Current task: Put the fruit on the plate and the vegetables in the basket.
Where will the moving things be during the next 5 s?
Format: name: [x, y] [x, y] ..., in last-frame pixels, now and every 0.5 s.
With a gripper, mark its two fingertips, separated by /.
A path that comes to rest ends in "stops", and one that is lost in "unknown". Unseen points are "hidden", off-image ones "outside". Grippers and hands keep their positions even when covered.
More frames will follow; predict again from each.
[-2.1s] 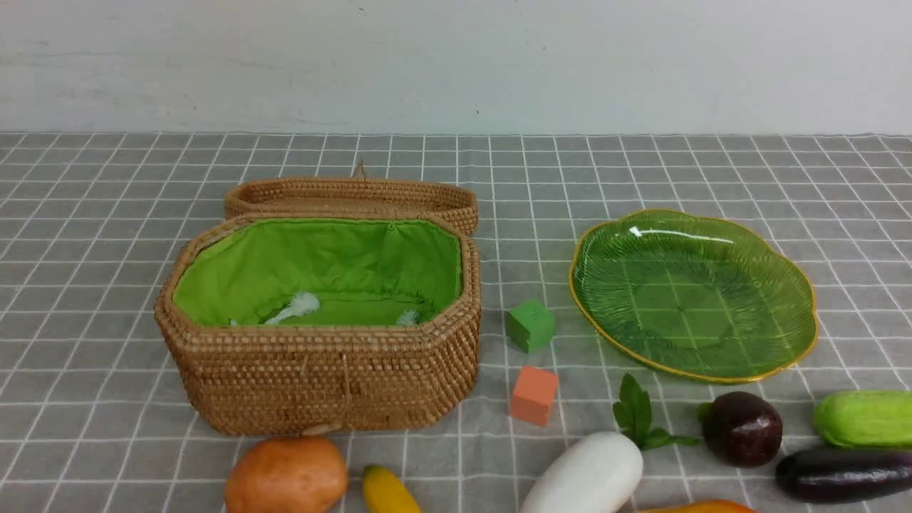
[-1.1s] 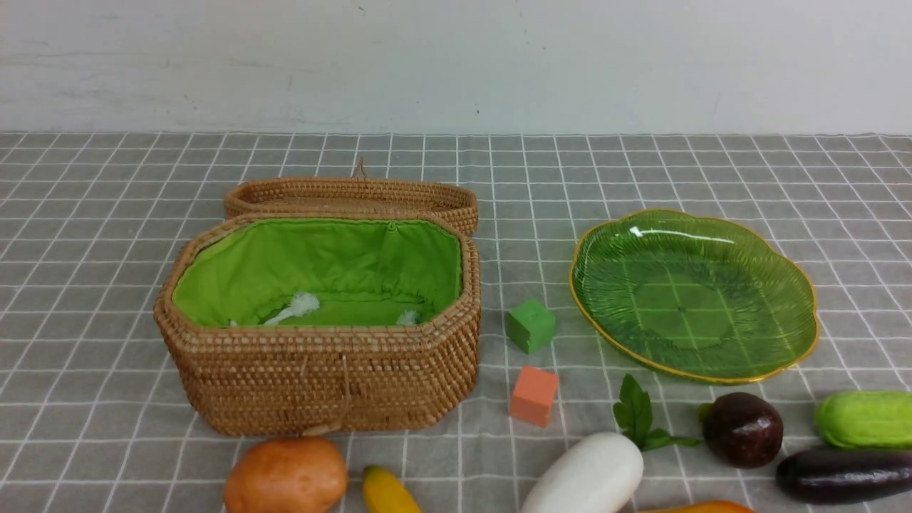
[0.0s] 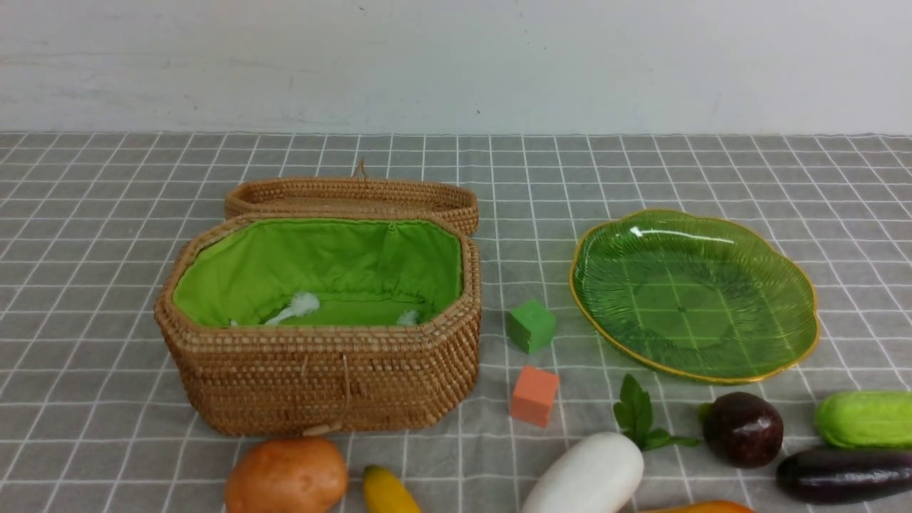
orange-brown potato: [286, 479] [286, 479] [286, 479] [286, 479] [286, 479] [286, 479] [286, 479] [286, 479] [286, 479] [281, 484] [258, 501]
robot's left gripper: outside outside outside [105, 461]/[191, 476] [188, 460]/[259, 484] [209, 491]/outside [209, 434]/[271, 484] [246, 424]/[308, 477] [266, 451]/[313, 499] [260, 458]/[305, 505] outside

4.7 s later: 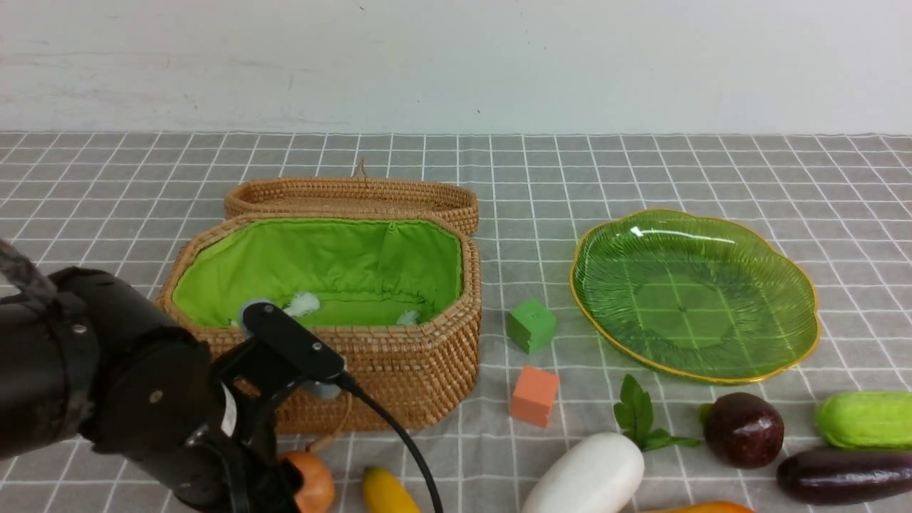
orange-brown potato: [276, 489] [245, 509] [232, 490] [224, 490] [217, 492] [215, 493] [217, 500] [243, 510] hidden hidden hidden
robot's left gripper: [244, 480]/outside outside [231, 487]/[253, 509] [218, 476]/outside [208, 468]/[251, 512] [212, 466]/[252, 504] [197, 479]/outside [201, 479]/[201, 479] [201, 475]/outside outside outside

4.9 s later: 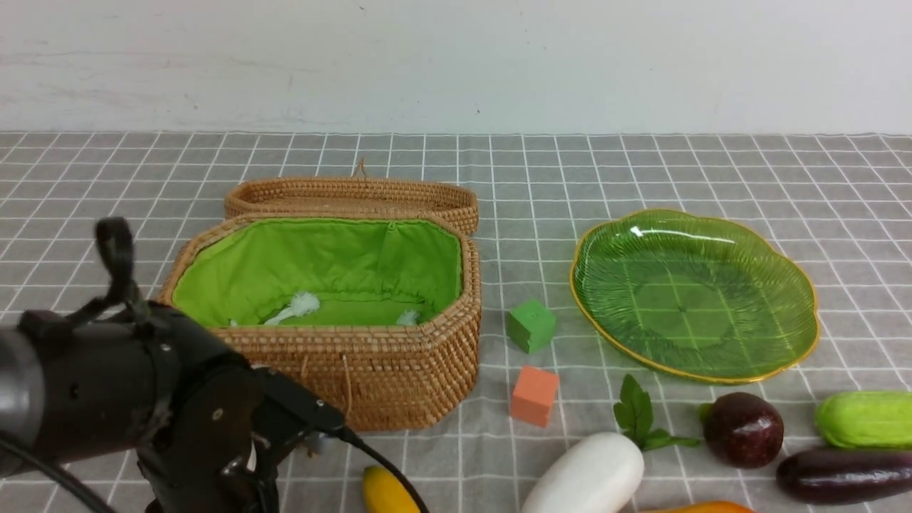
orange-brown potato: hidden [182, 348] [252, 269] [343, 279] [370, 307] [375, 309] [379, 309] hidden [379, 309] stops
robot's left gripper: outside [164, 413]/[228, 462] [256, 192]/[324, 196] [294, 207]/[370, 212] [216, 196]/[271, 194] [154, 405]/[167, 405] [317, 497]/[403, 505] outside outside outside [386, 472]/[431, 476]

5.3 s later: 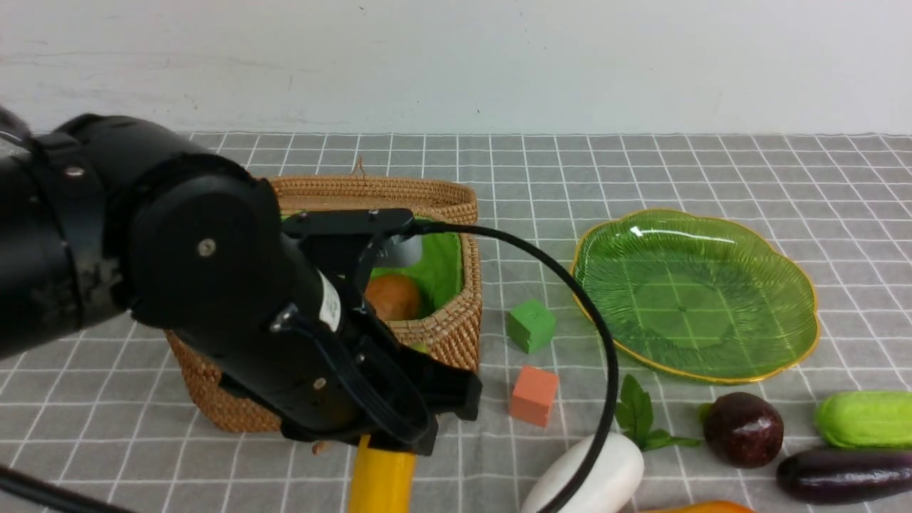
yellow banana: [383, 477] [423, 404] [467, 357] [495, 329] [543, 314] [597, 303] [651, 292] [664, 295] [668, 302] [685, 307] [690, 308]
robot's left gripper: [380, 433]/[426, 439] [420, 305]/[466, 314] [474, 266]/[517, 277] [483, 265]/[521, 280] [610, 208]/[645, 221] [662, 217]/[696, 224] [660, 231]/[692, 237] [656, 244]/[688, 251] [651, 245]/[693, 254] [628, 203]/[685, 221] outside

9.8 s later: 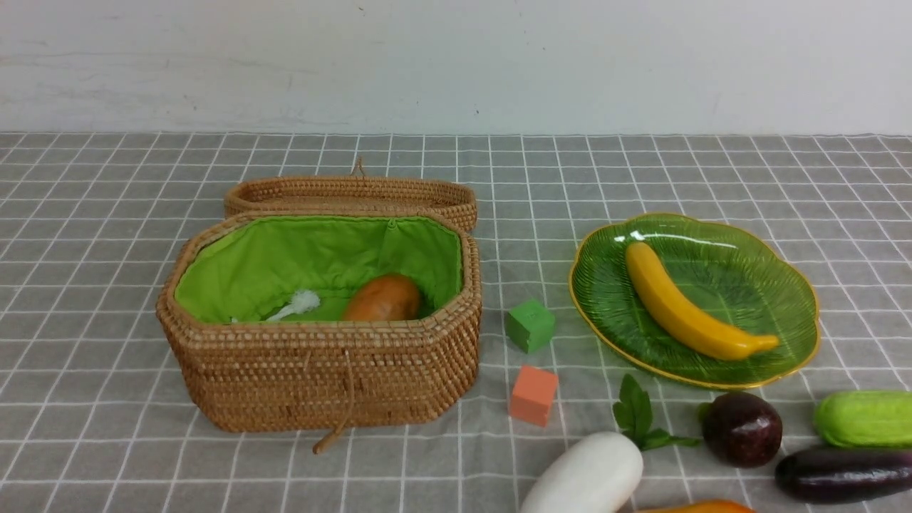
robot's right gripper: outside outside outside outside [865, 392]/[898, 392] [843, 423]/[874, 425] [844, 417]/[879, 419] [837, 428]/outside [841, 421]/[887, 489] [828, 471]/outside [841, 464]/[883, 511]

